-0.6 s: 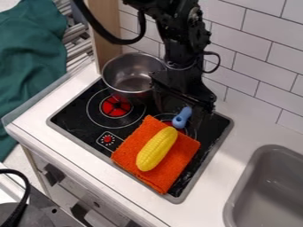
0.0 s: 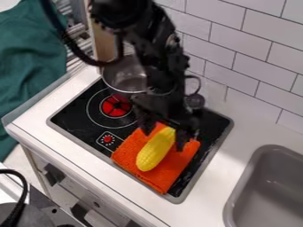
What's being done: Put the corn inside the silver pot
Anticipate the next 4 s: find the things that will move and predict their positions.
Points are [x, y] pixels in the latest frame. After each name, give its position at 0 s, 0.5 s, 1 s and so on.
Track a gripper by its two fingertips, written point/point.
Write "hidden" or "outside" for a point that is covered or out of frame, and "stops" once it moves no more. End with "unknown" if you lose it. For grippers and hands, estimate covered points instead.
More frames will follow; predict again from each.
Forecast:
yellow corn cob: [157, 148] [156, 148] [156, 148] [155, 147] [156, 109] [141, 84] [130, 83] [135, 89] [134, 89]
silver pot: [135, 79] [135, 79] [135, 79] [135, 79] [135, 79] [136, 79] [135, 83] [133, 87] [134, 87]
black robot gripper: [147, 134]/[180, 150] [146, 137]/[177, 151] [146, 140]/[174, 153] [145, 143]/[171, 155] [148, 105]/[172, 116] [132, 81]/[155, 90] [112, 82]/[138, 87] [113, 79]/[143, 86] [115, 74]/[145, 86]

